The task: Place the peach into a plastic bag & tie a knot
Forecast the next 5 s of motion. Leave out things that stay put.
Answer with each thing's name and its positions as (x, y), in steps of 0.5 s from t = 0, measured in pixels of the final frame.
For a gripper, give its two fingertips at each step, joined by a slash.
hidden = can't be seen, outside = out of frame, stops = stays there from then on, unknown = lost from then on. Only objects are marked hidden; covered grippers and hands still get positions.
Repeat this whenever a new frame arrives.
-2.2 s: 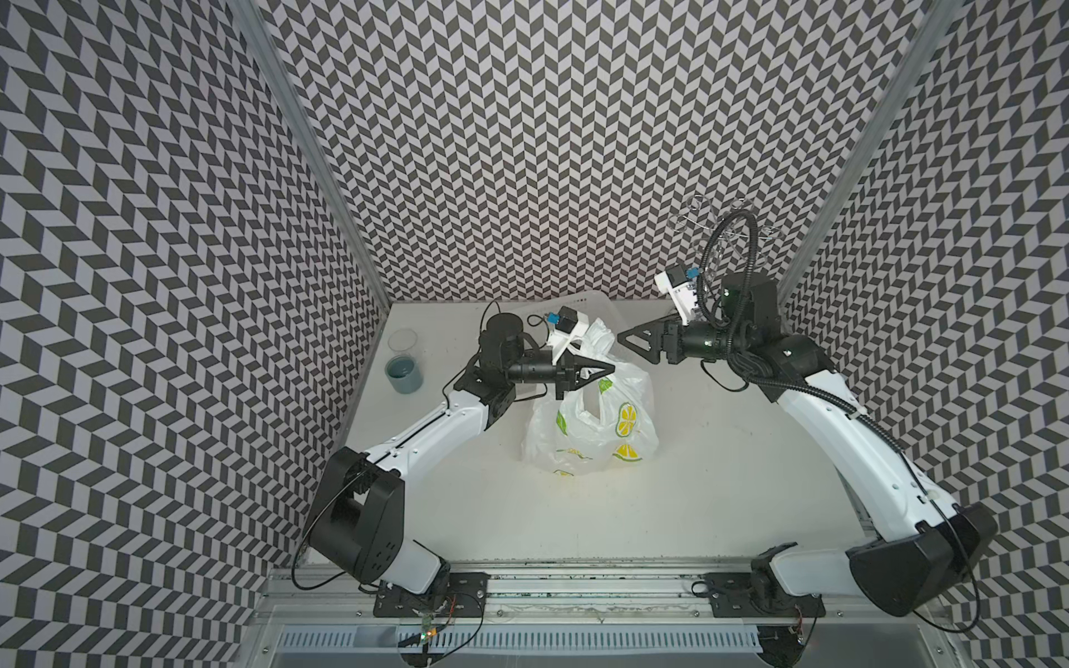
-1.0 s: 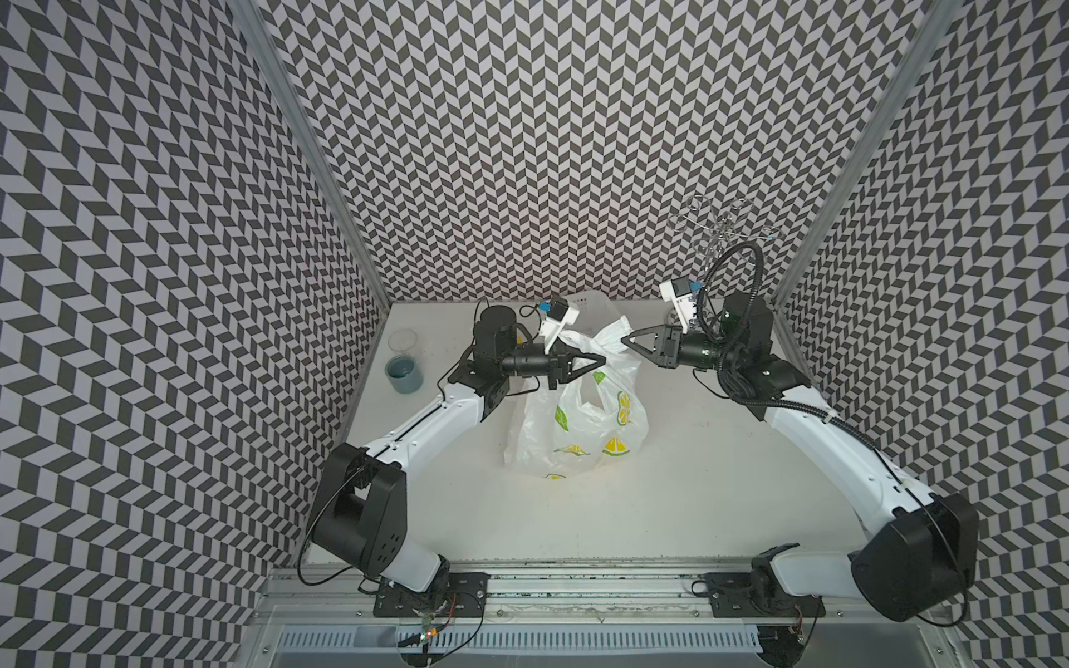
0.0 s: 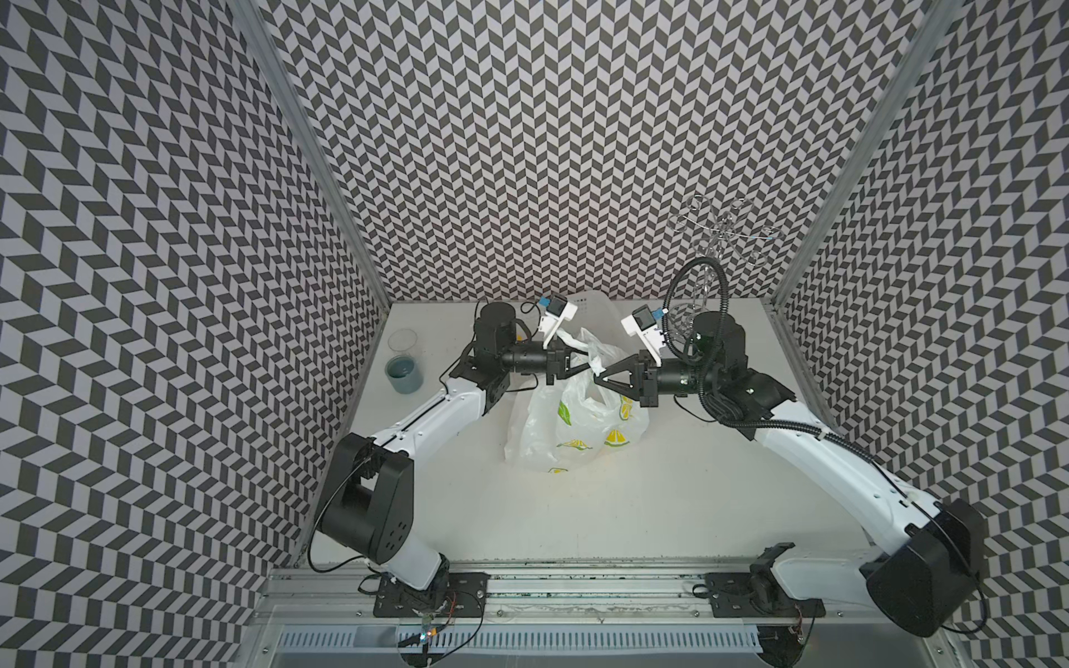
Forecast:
robot's left gripper: (601, 356)/(601, 356) (595, 359)/(595, 360) (591, 362)/(591, 363) (594, 376)/(594, 377) (595, 382)/(595, 382) (596, 383)/(596, 384) (598, 384)/(598, 384) (599, 385)/(599, 386) (598, 386)/(598, 387) (589, 370)/(592, 381) (570, 363)/(579, 383)
robot's right gripper: (593, 379)/(593, 379) (580, 381)/(580, 381) (581, 386)/(581, 386) (575, 409)/(581, 401) (600, 409)/(609, 397) (594, 389)/(608, 372) (586, 403)/(600, 380) (578, 400)/(590, 378) (579, 395)/(583, 388) (594, 379)/(594, 378) (592, 370)/(592, 370)

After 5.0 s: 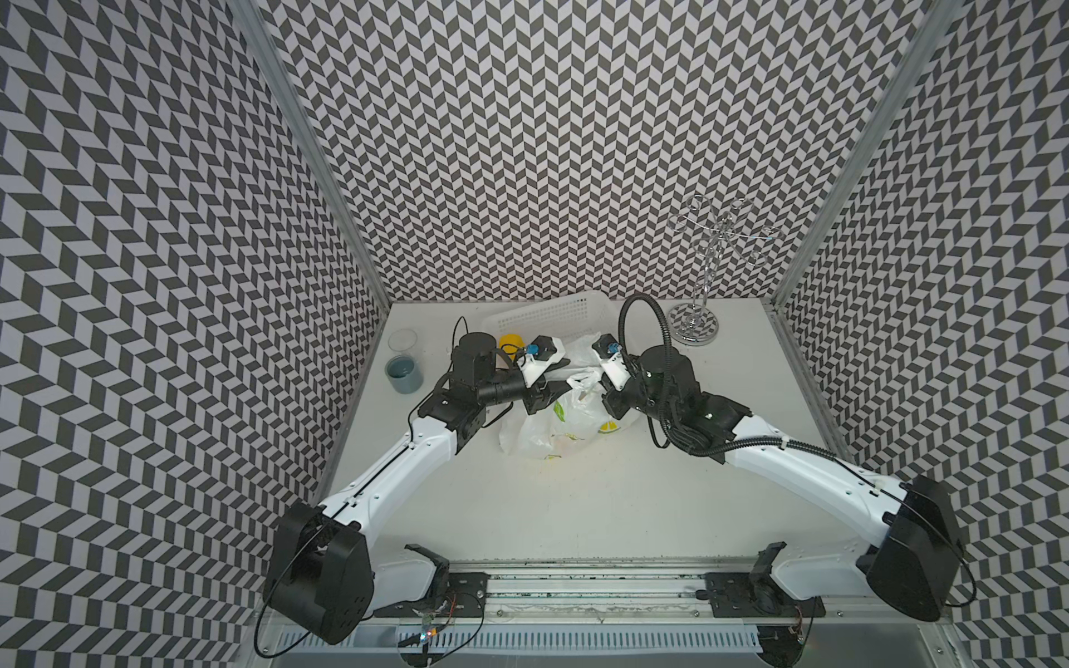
white plastic bag with lemon print: (566, 411) (593, 406) (593, 406) (593, 413) (618, 432) (618, 433) (604, 431) (619, 436) (590, 423) (607, 427) (610, 432)
robot's left gripper: (570, 363)/(579, 383) (587, 391)/(587, 392) (579, 394)/(585, 411) (581, 352)/(590, 367) (612, 408)/(612, 408) (627, 413)/(627, 413) (605, 397)/(605, 397) (619, 405)/(620, 405) (544, 354)/(555, 359) (596, 350)/(597, 351) (608, 378)/(611, 382)
robot's right gripper: (593, 370)/(593, 370) (606, 351)/(606, 351) (616, 359)/(616, 358) (618, 365)/(618, 365) (629, 356)/(629, 356) (615, 360)/(616, 359) (605, 371)/(605, 370) (598, 370)/(598, 369) (607, 358)/(607, 358) stops

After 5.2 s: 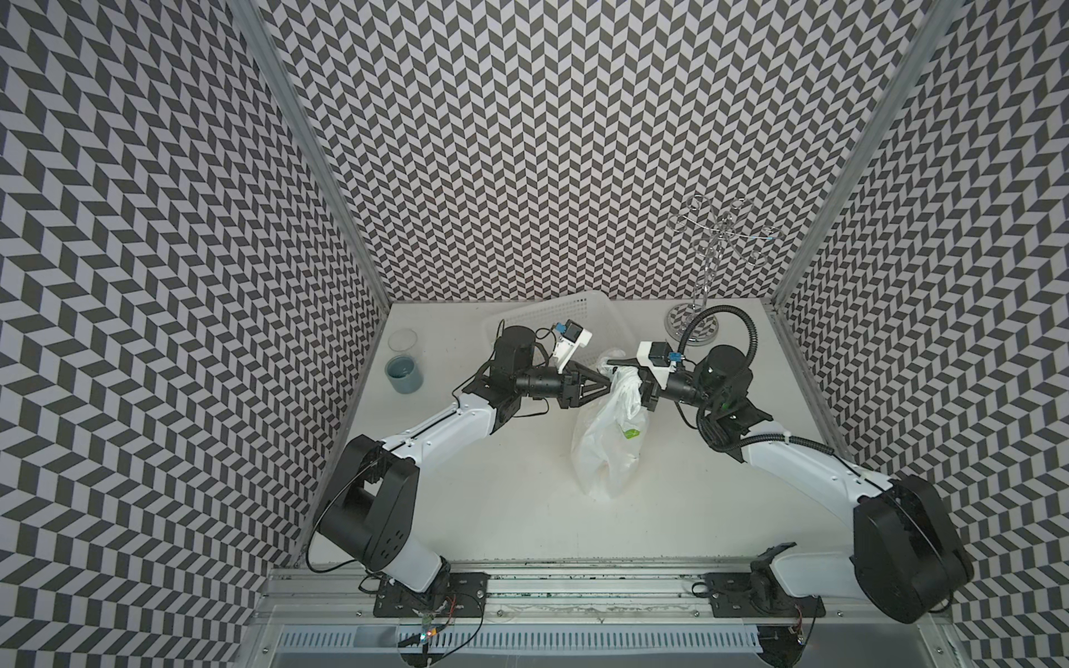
white plastic bag with lemon print: (611, 434) (610, 431) (604, 430) (598, 429) (602, 426) (601, 427) (597, 425) (594, 422) (585, 419) stops
robot's left gripper: (608, 381)/(613, 387) (597, 377)/(598, 377) (613, 387)/(613, 387) (594, 381)/(600, 388) (593, 342)/(612, 379) (602, 352)/(621, 381) (600, 364)/(601, 365) (596, 366)/(596, 367) (598, 367)/(598, 367) (600, 368)/(600, 369) (553, 350)/(575, 375)

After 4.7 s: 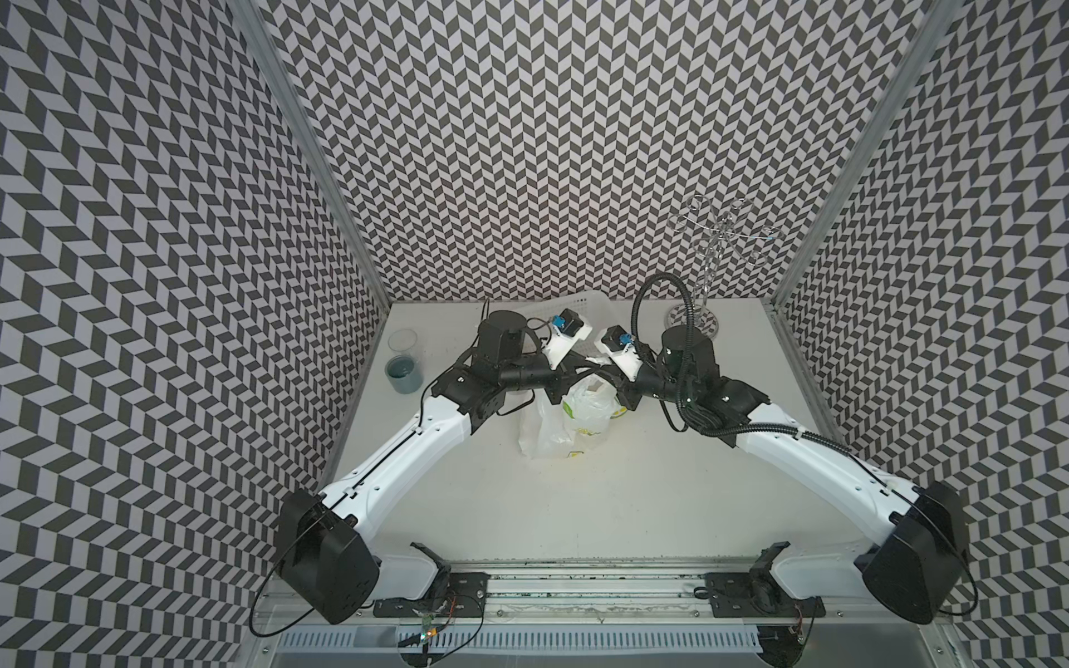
white plastic bag with lemon print: (571, 417) (582, 415) (592, 412) (600, 415) (606, 422) (609, 433) (608, 445) stops
robot's left gripper: (599, 367)/(600, 368) (554, 359)/(578, 386) (590, 386)/(590, 386) (614, 402)/(616, 404) (575, 371)/(586, 390) (592, 373)/(603, 386) (590, 371)/(598, 381) (583, 372)/(584, 377) (605, 388)/(607, 396) (608, 383)/(609, 389) (607, 385)/(607, 385)
robot's right gripper: (593, 366)/(594, 364) (597, 359)/(597, 359) (602, 348)/(604, 347) (608, 341)/(610, 340) (623, 359)/(623, 359) (616, 372)/(617, 370) (611, 380)/(612, 377) stops

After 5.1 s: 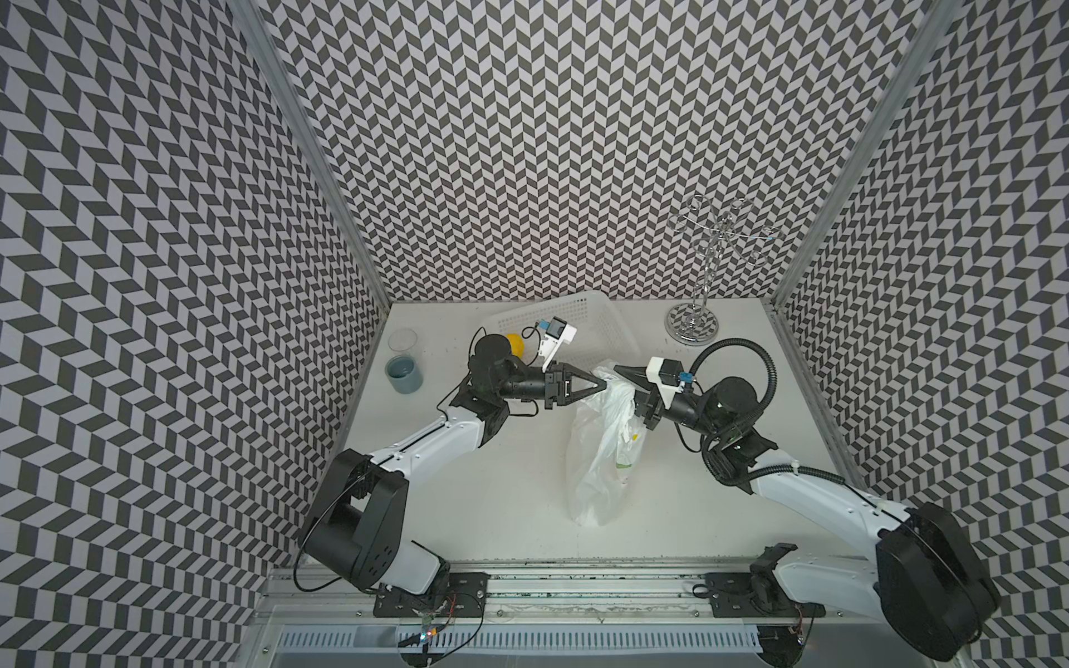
white plastic bag with lemon print: (606, 444) (591, 438) (586, 439) (582, 439) (585, 438) (594, 437) stops
robot's left gripper: (606, 386)/(606, 386) (588, 373)/(588, 373) (587, 372)/(587, 372) (590, 373)/(590, 373) (592, 374)/(592, 374) (586, 372)/(586, 372) (582, 372)/(582, 372) (579, 371)/(579, 371) (571, 382)/(571, 382) (556, 369)/(556, 369) (575, 385)/(575, 385)
robot's right gripper: (607, 384)/(613, 370) (631, 385)/(642, 372) (610, 421)/(620, 408) (594, 426)/(606, 414) (594, 420)/(603, 411) (608, 410)/(609, 410) (628, 409)/(628, 409) (629, 418)/(629, 418) (647, 413)/(647, 413) (651, 407)/(651, 407) (638, 425)/(640, 424)

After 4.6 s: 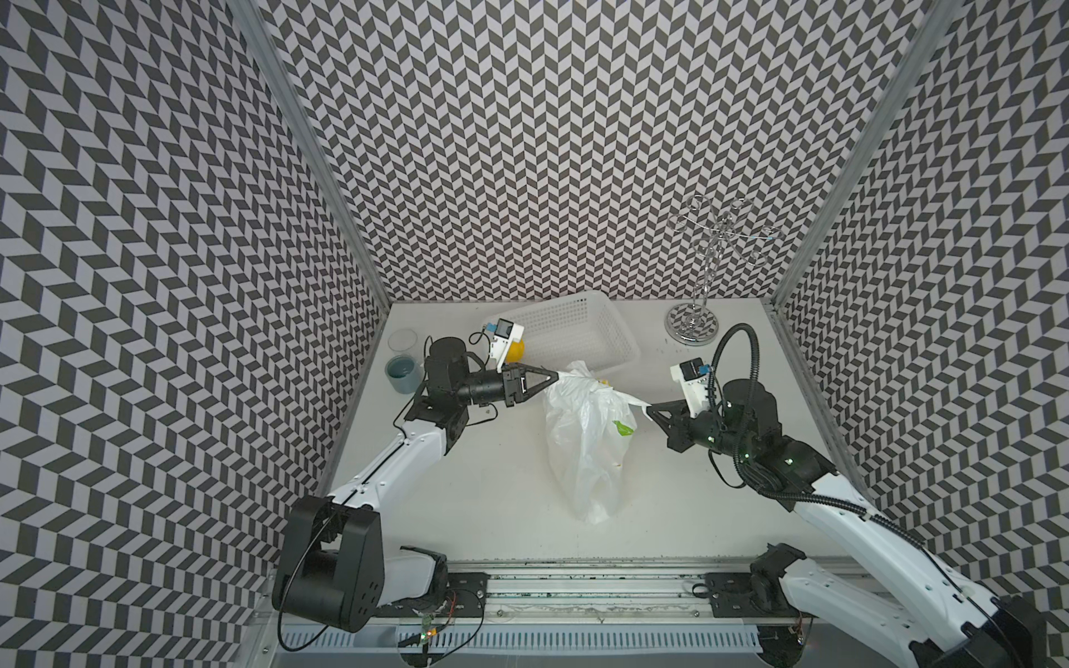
robot's left gripper: (556, 374)/(556, 374) (574, 383)/(574, 383) (570, 379)/(570, 379) (573, 384)/(573, 384) (569, 384)/(572, 388) (569, 383)/(569, 383) (562, 377)/(562, 377) (562, 377)/(562, 377) (562, 378)/(562, 378) (519, 388)/(519, 388) (509, 397)/(510, 396)
robot's right gripper: (650, 408)/(650, 408) (636, 426)/(640, 424) (634, 401)/(655, 389) (600, 404)/(614, 395) (608, 402)/(613, 399) (605, 408)/(624, 396) (642, 418)/(660, 412) (628, 425)/(640, 420) (629, 421)/(629, 421) (661, 410)/(661, 410) (671, 414)/(676, 415)

